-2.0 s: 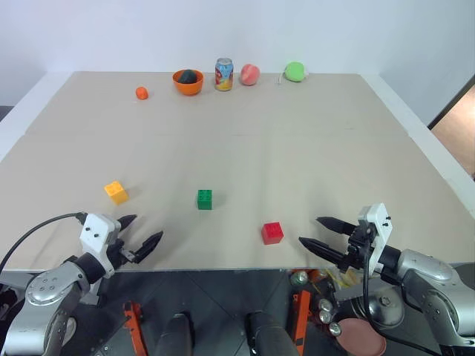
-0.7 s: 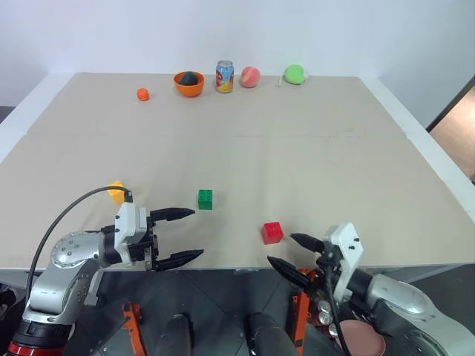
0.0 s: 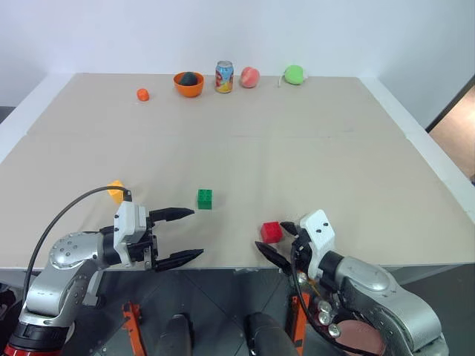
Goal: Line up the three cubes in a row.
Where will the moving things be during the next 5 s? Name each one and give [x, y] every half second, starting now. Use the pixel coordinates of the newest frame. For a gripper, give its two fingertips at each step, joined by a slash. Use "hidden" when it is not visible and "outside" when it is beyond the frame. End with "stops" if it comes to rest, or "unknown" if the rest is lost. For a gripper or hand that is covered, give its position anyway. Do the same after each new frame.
red cube: [272, 233] [272, 233] [275, 220] [280, 203] [273, 210] [278, 210] stops
left gripper: [194, 211]/[204, 250] [194, 211]/[204, 249] [190, 210]/[201, 249] [184, 209]/[193, 249] [176, 212]/[184, 252] [169, 211]/[178, 250] [171, 209]/[180, 248] [173, 214]/[183, 251] [182, 211]/[198, 236] [178, 201]/[190, 226] [190, 193]/[199, 219]
right gripper: [280, 223]/[255, 241] [278, 223]/[252, 241] [278, 218]/[264, 228] [282, 199]/[273, 213] [274, 204]/[267, 221] [279, 205]/[272, 221] [269, 196]/[271, 225] [298, 187]/[303, 219] [275, 187]/[272, 222] [266, 190]/[259, 227] [269, 190]/[260, 226]

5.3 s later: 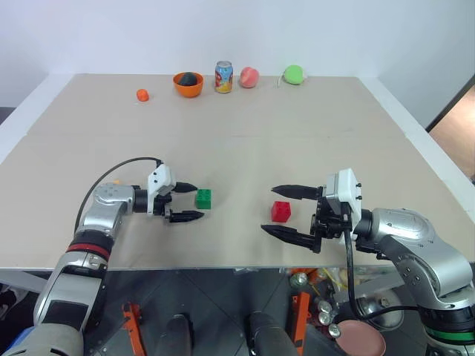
green cube: [204, 200] [208, 202] [228, 207] [241, 209] stops
left gripper: [197, 188]/[204, 214] [205, 196]/[210, 214] [225, 203]/[228, 217] [238, 205]/[240, 219] [241, 204]/[243, 218] [241, 199]/[243, 222] [222, 193]/[224, 221] [172, 163]/[189, 188] [117, 163]/[143, 183] [94, 180]/[119, 198] [97, 186]/[119, 200]
right gripper: [271, 190]/[260, 226] [271, 189]/[261, 225] [282, 187]/[270, 223] [296, 190]/[282, 225] [309, 196]/[294, 229] [316, 197]/[300, 229] [307, 187]/[293, 222] [290, 183]/[280, 219] [278, 183]/[269, 219] [275, 184]/[267, 220] [270, 187]/[262, 224]

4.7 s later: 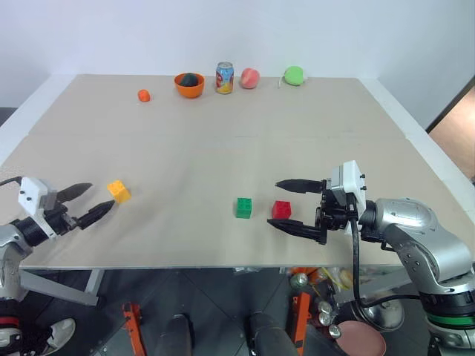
yellow cube: [117, 192] [117, 192] [117, 192] [117, 192] [117, 192] [115, 190] [165, 191] [206, 188] [207, 202] [206, 206] [207, 207]
left gripper: [92, 184]/[115, 200] [99, 187]/[122, 201] [105, 189]/[127, 201] [107, 189]/[128, 200] [108, 188]/[130, 200] [114, 191]/[125, 195] [162, 190]/[172, 199] [204, 186]/[212, 199] [205, 198]/[211, 212] [204, 201]/[209, 216] [205, 202]/[210, 217]
right gripper: [275, 185]/[267, 220] [267, 188]/[259, 226] [260, 191]/[252, 231] [254, 189]/[246, 230] [249, 188]/[241, 229] [248, 188]/[240, 228] [256, 190]/[249, 232] [285, 200]/[274, 235] [290, 206]/[278, 243] [312, 207]/[297, 238] [316, 207]/[301, 237]

